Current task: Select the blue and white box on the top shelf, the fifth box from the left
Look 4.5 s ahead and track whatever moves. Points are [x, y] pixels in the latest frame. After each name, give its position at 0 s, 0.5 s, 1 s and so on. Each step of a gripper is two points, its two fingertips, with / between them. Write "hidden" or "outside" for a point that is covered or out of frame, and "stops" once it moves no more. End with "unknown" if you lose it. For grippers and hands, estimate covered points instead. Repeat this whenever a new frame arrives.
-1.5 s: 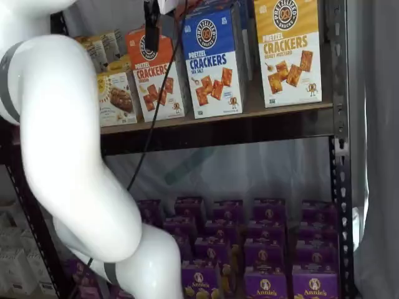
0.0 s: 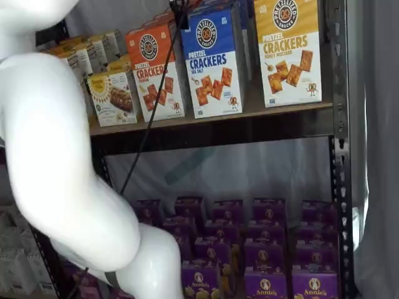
blue and white pretzel cracker box: [213, 62] [213, 62] [213, 62] [213, 62] [212, 63] [211, 63] [211, 64] [211, 64] [203, 67] [196, 82]
robot gripper: [182, 29]/[187, 27] [189, 30]/[194, 29] [195, 32]/[201, 30] [199, 37]/[205, 34] [199, 41]/[206, 37] [198, 43]/[204, 39] [198, 43]/[205, 39] [199, 42]/[205, 39] [191, 41]/[198, 39] [181, 57]/[190, 53]

